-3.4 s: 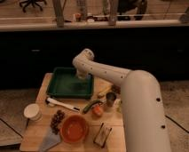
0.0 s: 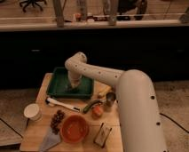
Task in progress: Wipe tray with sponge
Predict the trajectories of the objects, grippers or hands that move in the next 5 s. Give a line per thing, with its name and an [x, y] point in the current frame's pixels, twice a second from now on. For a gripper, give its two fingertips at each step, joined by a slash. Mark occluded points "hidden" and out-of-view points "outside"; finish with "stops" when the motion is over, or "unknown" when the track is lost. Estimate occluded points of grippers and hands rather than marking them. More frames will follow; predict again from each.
blue sponge: [72, 87] [79, 85] [79, 80] [72, 82] [73, 85] [76, 86] [78, 81] [70, 81] [70, 87] [81, 83] [78, 79]
robot's right gripper: [73, 88]/[72, 87] [79, 88]/[79, 87] [80, 81]/[79, 80] [73, 83]/[72, 82] [71, 89]/[70, 88] [81, 87]/[80, 86] [81, 81]/[81, 80] [70, 83]/[70, 82] [71, 88]/[70, 87] [81, 85]/[80, 84] [78, 79]/[78, 78]

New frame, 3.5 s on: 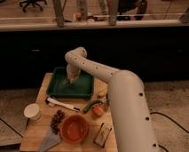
blue sponge: [70, 81] [70, 87] [81, 83] [78, 79] [74, 81] [79, 84] stops
robot's right gripper: [70, 83]/[70, 82] [71, 88]/[70, 87] [81, 85]/[80, 84] [78, 79]/[78, 78] [74, 83]/[73, 82] [79, 86]/[79, 85] stops

